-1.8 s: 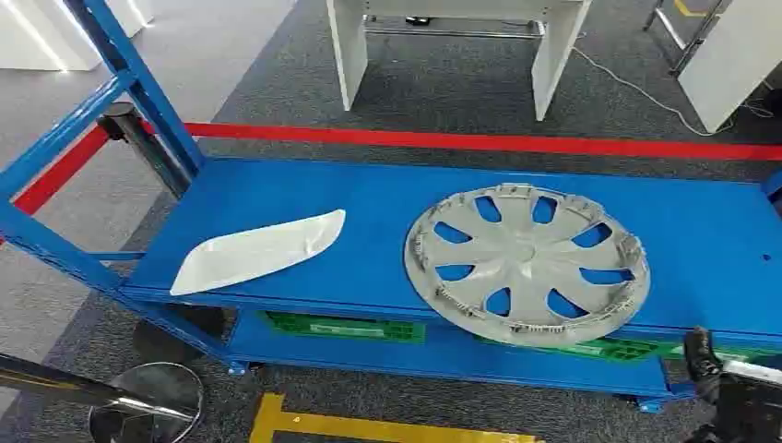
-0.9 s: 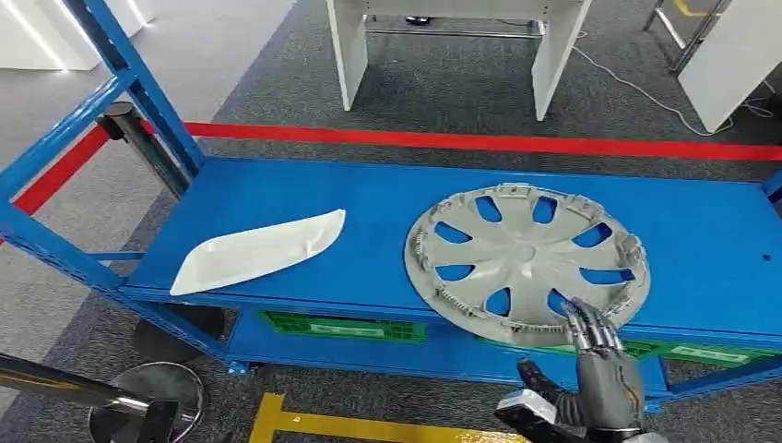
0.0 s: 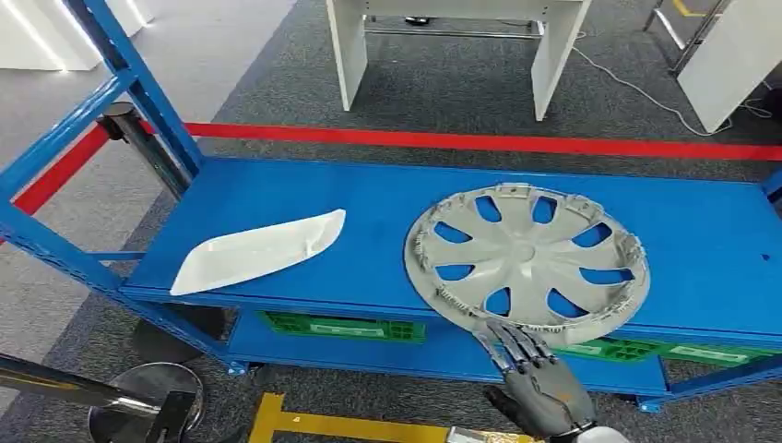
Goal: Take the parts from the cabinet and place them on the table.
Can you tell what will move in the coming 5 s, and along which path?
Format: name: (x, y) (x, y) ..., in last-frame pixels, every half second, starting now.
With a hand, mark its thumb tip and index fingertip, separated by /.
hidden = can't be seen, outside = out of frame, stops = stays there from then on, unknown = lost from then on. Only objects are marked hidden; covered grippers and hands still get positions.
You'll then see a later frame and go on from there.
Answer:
grey plastic hubcap: (527, 263) (528, 263) (525, 259) (522, 251) (522, 256) (518, 261) (503, 285) (502, 300) (500, 312) (494, 321) (495, 321)
right robot hand: (489, 390)/(474, 329) (496, 360)/(486, 310) (501, 343)/(491, 292) (500, 329)/(490, 280) (500, 328)/(497, 299) (504, 330)/(500, 306) (510, 339)/(512, 325) (516, 340)/(530, 335) (527, 340)/(552, 342) (542, 341)/(574, 347) (550, 339)/(585, 346)

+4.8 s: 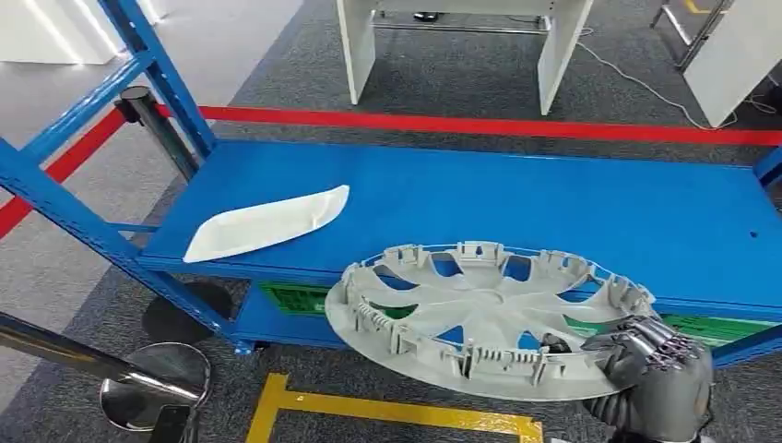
grey plastic hubcap: (494, 321) (497, 321) (501, 320) (506, 317) (512, 316) (513, 318) (517, 319) (525, 322) (533, 326) stops
right robot hand: (547, 339)/(582, 345) (555, 340)/(590, 347) (563, 340)/(598, 348) (570, 337)/(606, 345) (573, 334)/(609, 344) (576, 335)/(611, 345) (578, 337)/(613, 346) (584, 342)/(620, 351) (593, 346)/(629, 356) (597, 349)/(634, 358) (602, 349)/(639, 358)

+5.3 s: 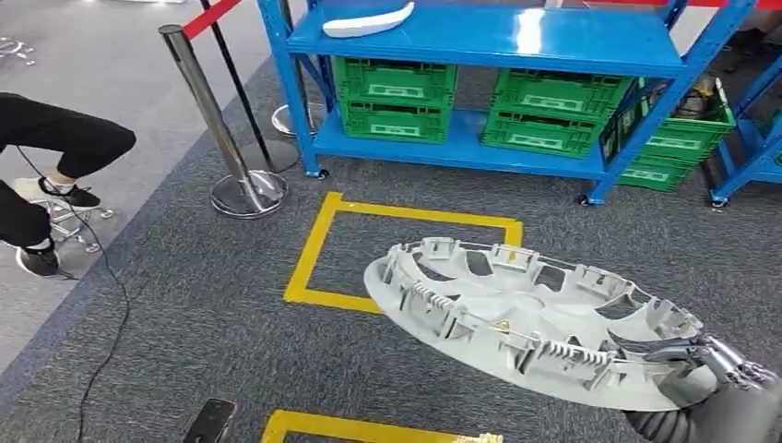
grey plastic hubcap: (534, 323) (533, 326) (532, 326) (520, 318) (520, 314) (522, 313) (511, 316) (514, 320) (509, 321) (512, 329) (516, 338)
right robot hand: (605, 348)/(643, 356) (607, 349)/(644, 360) (605, 349)/(643, 359) (590, 339)/(627, 349) (586, 335)/(622, 345) (584, 334)/(621, 344) (574, 338)/(610, 347) (577, 341)/(613, 350) (572, 342)/(607, 351) (580, 352)/(616, 363) (590, 361)/(626, 370)

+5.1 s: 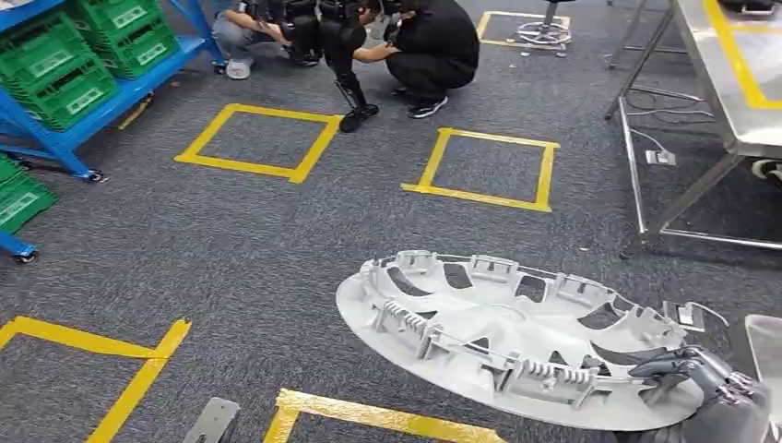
grey plastic hubcap: (517, 339) (525, 346) (534, 345) (539, 346) (542, 346) (549, 344) (547, 343) (538, 335) (529, 326) (540, 324) (573, 320)
right robot hand: (591, 362)/(628, 371) (608, 371)/(648, 382) (615, 371)/(654, 382) (621, 372)/(661, 384) (624, 373)/(666, 386) (627, 370)/(669, 383) (625, 369)/(666, 382) (611, 359)/(650, 370) (595, 347)/(631, 355) (607, 348)/(642, 351) (645, 354)/(679, 355)

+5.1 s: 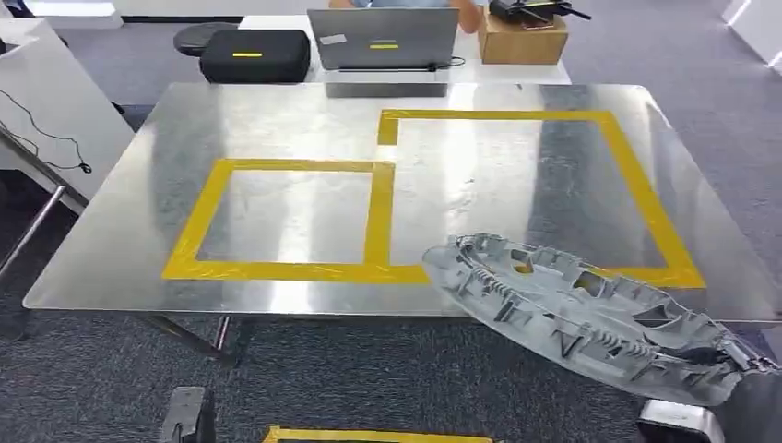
grey plastic hubcap: (580, 319) (604, 277) (579, 215) (538, 202) (512, 196) (496, 193) (487, 194) (489, 198) (512, 201) (539, 199) (549, 204)
right robot hand: (654, 355)/(687, 356) (674, 330)/(696, 323) (631, 257)/(640, 242) (589, 226)/(595, 214) (544, 215)/(547, 196) (522, 212)/(523, 188) (512, 217)/(513, 190) (512, 224)/(515, 192) (531, 224)/(535, 185) (552, 231)/(550, 195) (563, 237)/(569, 199)
left robot hand: outside (200, 409)/(170, 385) (197, 393)/(149, 365) (205, 395)/(155, 363) (216, 390)/(164, 353) (225, 387)/(171, 349) (231, 388)/(178, 350) (240, 390)/(186, 355) (245, 391)/(191, 358) (249, 389)/(194, 357) (252, 388)/(197, 357)

